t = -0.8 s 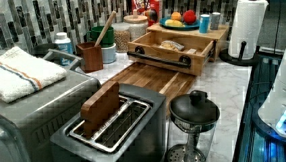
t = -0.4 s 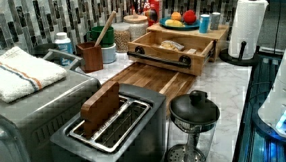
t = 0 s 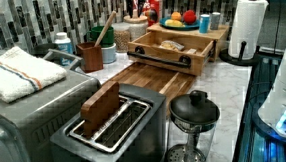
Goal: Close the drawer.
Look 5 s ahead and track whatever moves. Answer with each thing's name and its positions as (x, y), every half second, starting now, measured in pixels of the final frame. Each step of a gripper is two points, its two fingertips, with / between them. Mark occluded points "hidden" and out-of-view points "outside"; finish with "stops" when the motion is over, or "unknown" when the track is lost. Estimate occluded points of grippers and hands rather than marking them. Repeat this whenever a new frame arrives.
wooden drawer with black handle: (171, 52) (171, 52) (171, 52) (171, 52) (171, 52) (171, 52) (172, 51) (174, 50) (179, 46) (184, 42) (185, 41)
black robot gripper: (130, 16)/(139, 15) (129, 29)/(142, 26) (134, 44)/(143, 41) (131, 53)/(133, 52) (134, 65)/(135, 64) (143, 68)/(145, 67) (153, 65)/(155, 65) (154, 65)/(155, 64) (159, 60)/(161, 60) (166, 54)/(167, 53) (168, 52)/(169, 51)

